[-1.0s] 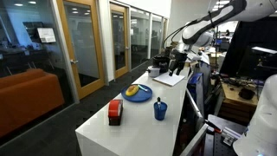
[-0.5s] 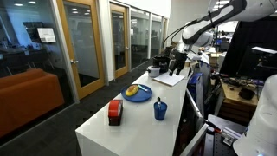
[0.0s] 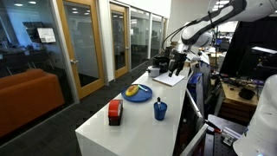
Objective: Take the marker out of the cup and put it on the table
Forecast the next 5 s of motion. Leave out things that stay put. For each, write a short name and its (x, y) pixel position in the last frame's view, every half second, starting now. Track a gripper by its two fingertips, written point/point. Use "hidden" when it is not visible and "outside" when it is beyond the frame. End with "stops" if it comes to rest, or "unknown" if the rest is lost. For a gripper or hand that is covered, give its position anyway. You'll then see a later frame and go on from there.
gripper: (176, 75)/(170, 77) (171, 81)/(166, 84) (168, 89)/(161, 93) (164, 91)/(155, 94) (160, 89)/(149, 90) (160, 89)/(149, 90) (159, 89)/(148, 89) (160, 91)/(149, 92) (164, 96)/(153, 98) (164, 97)/(152, 99) (164, 99)/(153, 101)

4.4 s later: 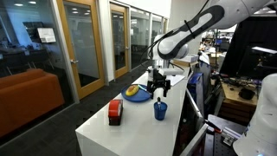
white marker with black cap: (159, 107) (159, 107) (159, 108) (159, 108) (158, 108) (156, 102) (157, 94) (158, 85) (160, 87) (162, 94) (163, 99)
gripper: (164, 96)/(153, 99) (164, 99)/(153, 101) (162, 101)/(154, 103) (159, 102)/(156, 102) (158, 102)/(156, 103) (155, 95)/(153, 95) (156, 86)/(154, 87) (158, 78)/(156, 79) (160, 80)/(158, 80) (160, 87)/(159, 88) (161, 92)/(158, 93)

